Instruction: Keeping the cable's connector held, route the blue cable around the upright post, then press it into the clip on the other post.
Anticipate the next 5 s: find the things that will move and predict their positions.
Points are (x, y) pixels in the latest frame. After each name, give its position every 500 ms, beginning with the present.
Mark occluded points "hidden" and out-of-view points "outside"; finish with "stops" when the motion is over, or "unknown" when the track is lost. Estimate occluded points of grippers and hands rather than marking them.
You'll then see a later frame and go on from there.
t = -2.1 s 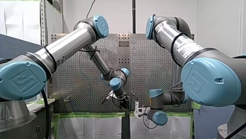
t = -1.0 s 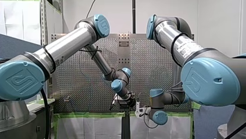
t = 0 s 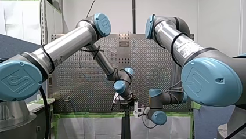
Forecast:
blue cable: (99, 91) (99, 91) (99, 91) (100, 91) (101, 91) (101, 90) (102, 90) (103, 90) stops
robot's left gripper: (135, 104) (133, 104) (130, 102) (129, 99) (128, 99) (127, 101) (126, 99) (125, 99) (127, 99) (129, 97) (128, 97)
robot's right gripper: (144, 110) (144, 110) (145, 107) (147, 104) (149, 102) (149, 100) (150, 100) (153, 100) (157, 100) stops

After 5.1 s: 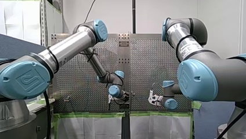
robot's left gripper: (128, 99) (126, 100) (129, 96) (127, 94) (126, 94) (125, 94) (123, 97) (128, 94) (130, 97) (132, 96) (133, 95)
robot's right gripper: (157, 98) (157, 97) (158, 96) (159, 95) stops

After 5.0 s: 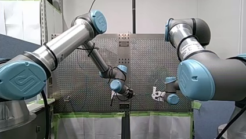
robot's left gripper: (133, 95) (132, 96) (132, 96) (128, 88) (122, 85) (118, 82) (116, 74) (114, 65) (111, 68) (112, 66) (112, 66)

